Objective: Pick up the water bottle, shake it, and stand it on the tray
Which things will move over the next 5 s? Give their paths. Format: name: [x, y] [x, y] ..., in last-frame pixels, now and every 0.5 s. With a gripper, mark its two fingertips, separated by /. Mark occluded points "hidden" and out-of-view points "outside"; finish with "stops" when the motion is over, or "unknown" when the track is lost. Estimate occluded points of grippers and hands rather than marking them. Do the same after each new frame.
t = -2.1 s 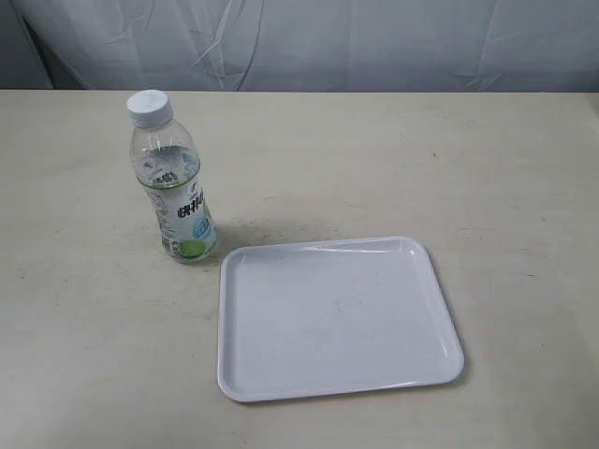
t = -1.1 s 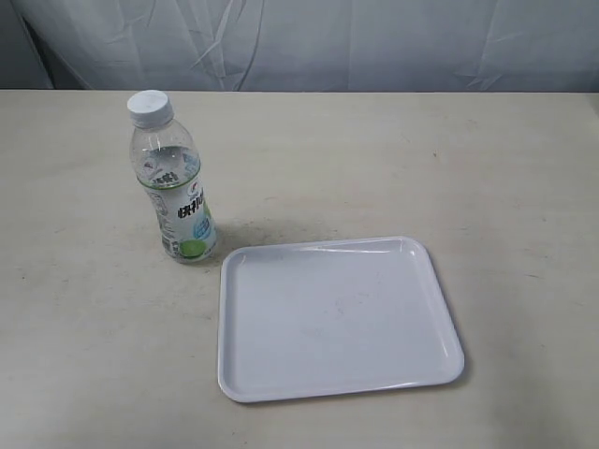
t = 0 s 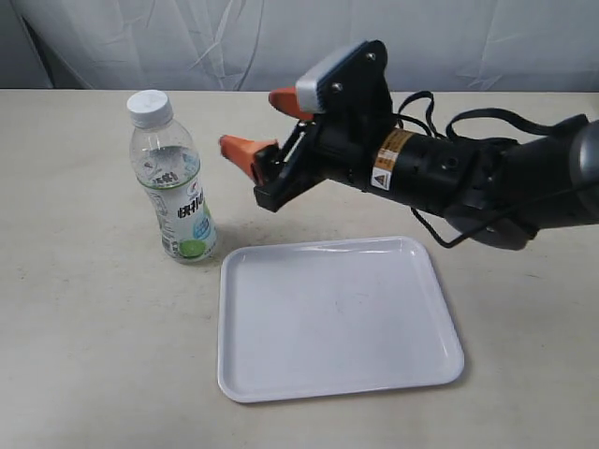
clear water bottle: [172, 181] [172, 181] [172, 181] [182, 123] [204, 84] [269, 135] [299, 207] [303, 167] [300, 153] [418, 141] [398, 137]
robot's right gripper: [227, 143]/[276, 99] [140, 154]/[206, 92] [127, 187]/[192, 136] [138, 184]/[187, 157] outside outside [225, 231]/[282, 190] [312, 137]/[371, 115] [234, 170]/[295, 131] [354, 148]/[418, 126] [342, 108]/[411, 90]

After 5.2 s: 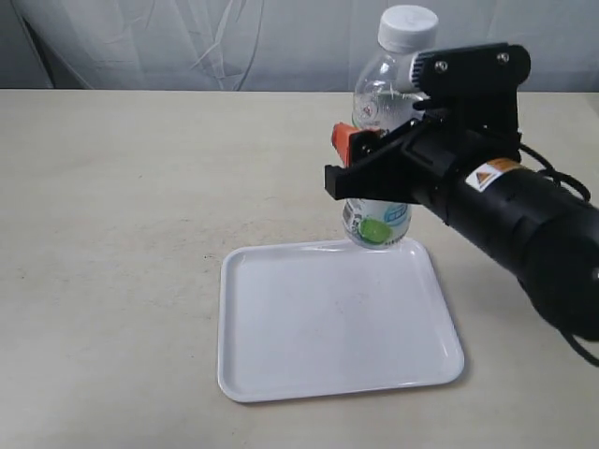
clear water bottle: [390, 135] [360, 187] [340, 222] [330, 232] stops
robot's right gripper: [339, 134]/[404, 119] [304, 194]/[360, 171] [292, 230]/[343, 208] [285, 235]/[340, 209] [268, 192]/[351, 148] [275, 65]/[385, 7] [331, 62]/[334, 60] [402, 134]/[402, 134] [468, 213]/[468, 213] [578, 186]/[578, 186] outside

